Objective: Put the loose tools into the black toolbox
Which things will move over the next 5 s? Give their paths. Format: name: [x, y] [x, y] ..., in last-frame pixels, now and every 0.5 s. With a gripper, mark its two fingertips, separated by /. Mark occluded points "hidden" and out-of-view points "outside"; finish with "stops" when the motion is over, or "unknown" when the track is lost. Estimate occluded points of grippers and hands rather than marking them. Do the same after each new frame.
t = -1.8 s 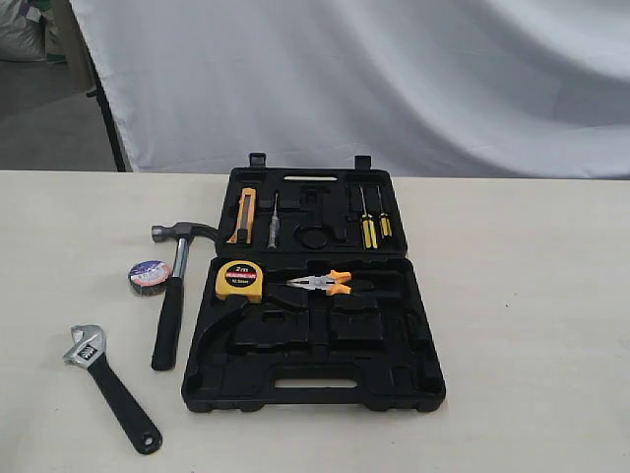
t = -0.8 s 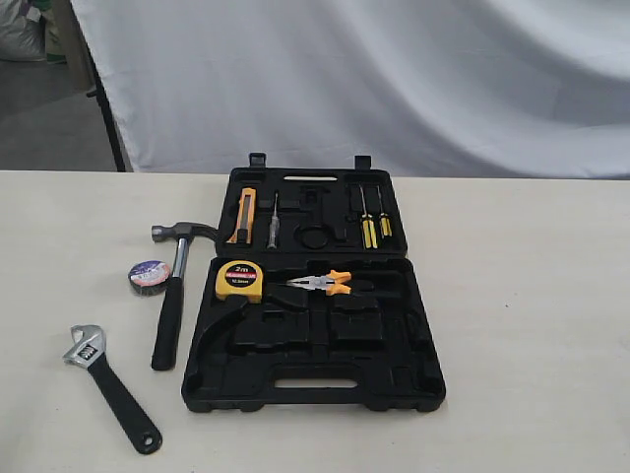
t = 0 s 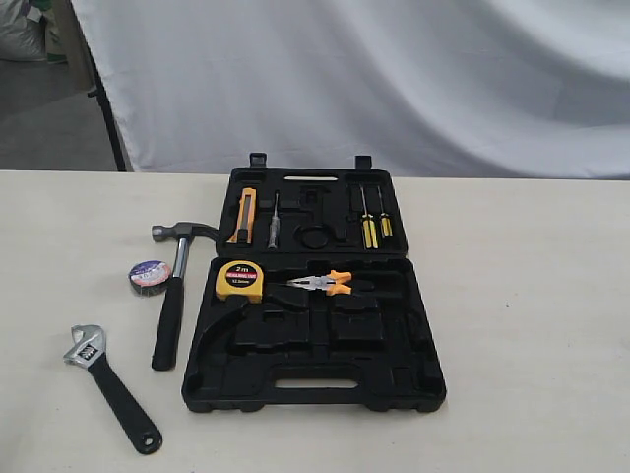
robot's right gripper: outside outside [414, 271]/[414, 271] [218, 370]/[218, 370] [170, 277]/[170, 277] [264, 239]/[264, 239] [163, 260]/[164, 260] [104, 304]/[170, 260] [111, 302]/[171, 252] [92, 318]/[147, 260] [78, 329]/[135, 271]

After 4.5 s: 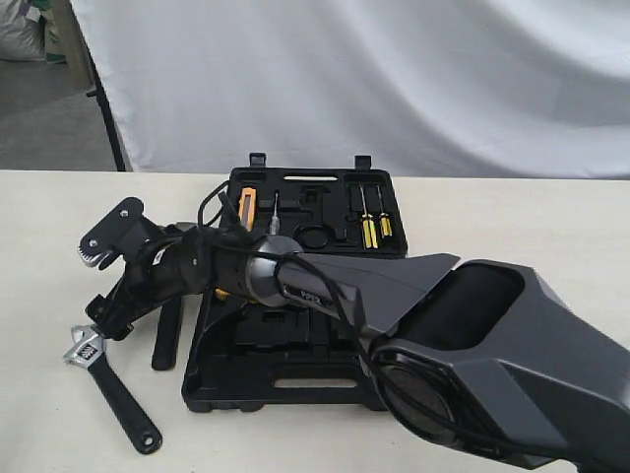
roll of electrical tape: hidden hidden hidden [148, 283] hidden hidden [192, 178] hidden hidden hidden hidden
robot's right gripper: [91, 319]/[146, 261] [78, 330]/[135, 272] [65, 312]/[126, 254] [111, 303]/[168, 254] [114, 311]/[147, 278] [87, 245]/[125, 218] [189, 200]/[225, 173] [284, 214]/[317, 199] [289, 239]/[321, 225] [289, 236]/[321, 224] [290, 236]/[329, 227]

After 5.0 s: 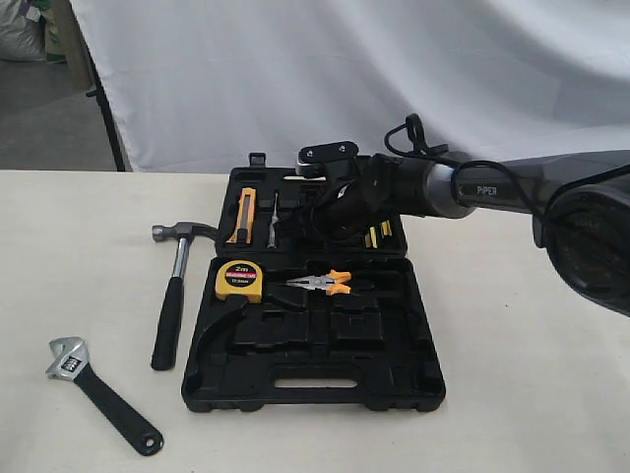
adjustable wrench with black handle: [103, 394] [103, 394] [103, 394] [103, 394] [103, 394] [103, 394] [103, 396] [102, 409] [102, 419] stops
robot's right gripper: [291, 236]/[328, 227] [282, 194]/[337, 184] [260, 203]/[320, 190] [117, 335]/[182, 284] [61, 400]/[120, 334] [39, 390]/[97, 327] [48, 382]/[84, 343] [42, 386]/[80, 348] [68, 348]/[68, 348] [54, 364]/[81, 341] [39, 404]/[99, 349]

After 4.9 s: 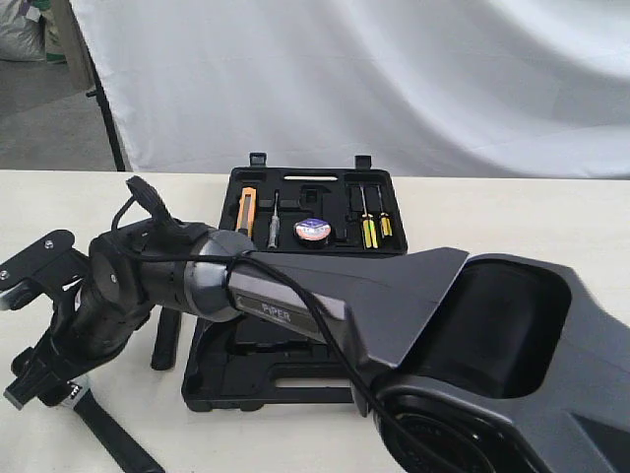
adjustable wrench with black handle: [102, 421] [102, 420] [102, 419] [114, 435] [151, 463] [194, 453] [236, 428] [277, 404] [310, 392] [328, 375] [337, 327]
robot's right gripper: [31, 392]/[93, 337] [39, 403]/[98, 349] [43, 400]/[85, 361] [48, 411]/[90, 371] [85, 463]/[120, 413] outside/[140, 433] [94, 434]/[125, 378] [227, 354]/[257, 316] [246, 349]/[274, 314] [256, 360]/[269, 319] [272, 317]/[274, 274]

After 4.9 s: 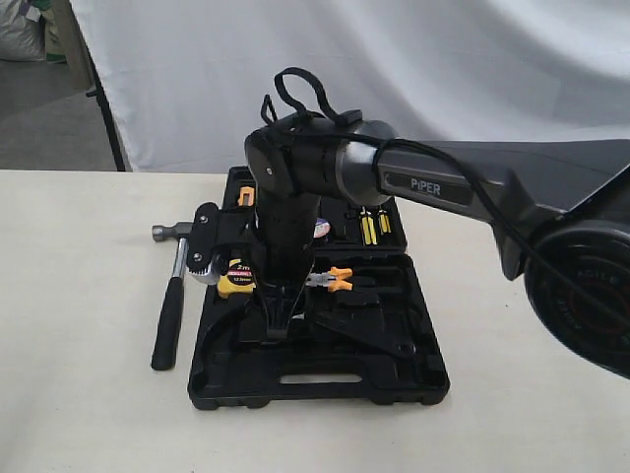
robot's right gripper: [274, 322]/[277, 280] [267, 309]/[268, 266] [281, 322]/[280, 280] [274, 327]/[274, 284] [272, 319]/[274, 277] [279, 337]/[281, 265] [263, 289]/[292, 216] [297, 288]/[328, 216] [358, 250]/[359, 249] [367, 341]/[367, 340] [382, 327]/[382, 326]

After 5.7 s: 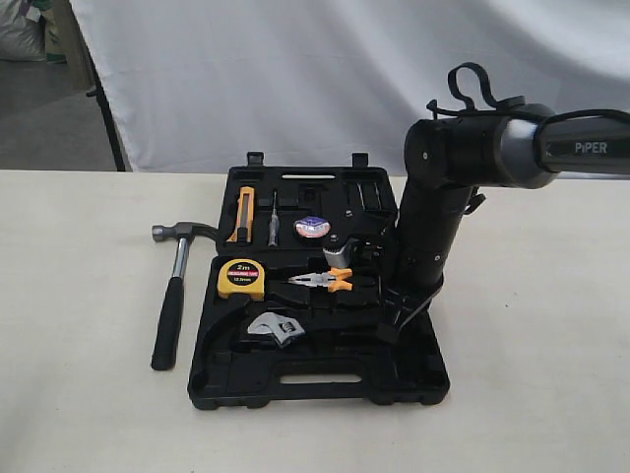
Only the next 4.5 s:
adjustable wrench with black handle: [326, 323] [326, 324] [329, 319] [329, 313] [329, 311] [329, 311] [331, 304] [332, 301] [342, 302] [342, 302]
open black toolbox: [315, 293] [315, 293] [315, 293] [315, 293] [315, 293] [315, 291] [317, 286] [318, 284] [326, 283] [326, 283]
robot's right gripper: [394, 324]/[394, 324] [359, 314]/[360, 313] [306, 343]/[306, 342] [304, 317]/[304, 317] [319, 295]/[319, 294] [339, 319]/[340, 319] [346, 308]/[346, 308] [345, 268]/[345, 268] [371, 297]/[371, 297] [334, 273]/[334, 272]

